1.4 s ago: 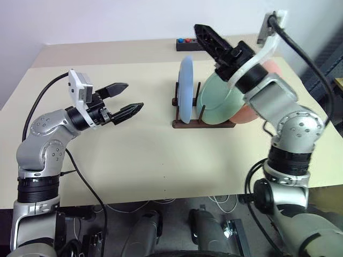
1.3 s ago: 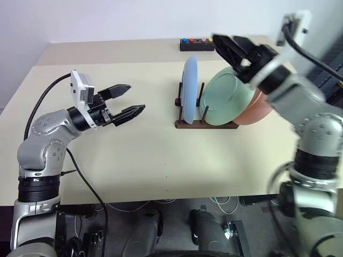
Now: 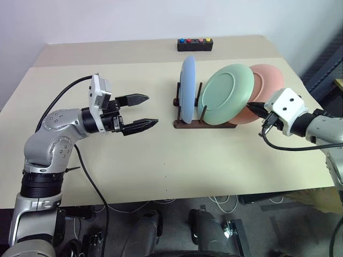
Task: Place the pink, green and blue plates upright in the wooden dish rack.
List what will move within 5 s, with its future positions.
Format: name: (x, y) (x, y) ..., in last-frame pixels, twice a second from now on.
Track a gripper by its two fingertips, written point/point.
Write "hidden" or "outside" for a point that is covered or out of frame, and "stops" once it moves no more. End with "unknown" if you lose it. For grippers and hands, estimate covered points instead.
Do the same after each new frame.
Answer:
green plate: (226, 95) (222, 93) (216, 90) (213, 89) (213, 89) (208, 91) (202, 94) stops
pink plate: (252, 95) (252, 95) (252, 95) (252, 94) (248, 92) (242, 94) (236, 99) (231, 98) stops
blue plate: (187, 89) (187, 89) (187, 89) (187, 89) (187, 89) (182, 89) (176, 89) stops
wooden dish rack: (204, 109) (204, 109) (204, 109) (204, 109) (204, 109) (200, 111) (195, 113) stops
left gripper: (149, 97)/(159, 120) (148, 97)/(158, 120) (148, 97)/(157, 119) (147, 96)/(157, 119) (147, 96)/(158, 119) (147, 97)/(157, 119) (147, 97)/(157, 119) (147, 96)/(157, 119) (145, 96)/(156, 118) (142, 98)/(152, 119) (141, 105)/(149, 125)
right gripper: (247, 104)/(249, 103) (269, 83)/(271, 80) (295, 60)/(298, 57) (304, 64)/(307, 61) (274, 79)/(276, 77) (266, 75)/(268, 72) (258, 77)/(261, 73) (252, 71)/(255, 67) (260, 72)/(264, 63) (252, 103)/(260, 74) (221, 138)/(226, 108)

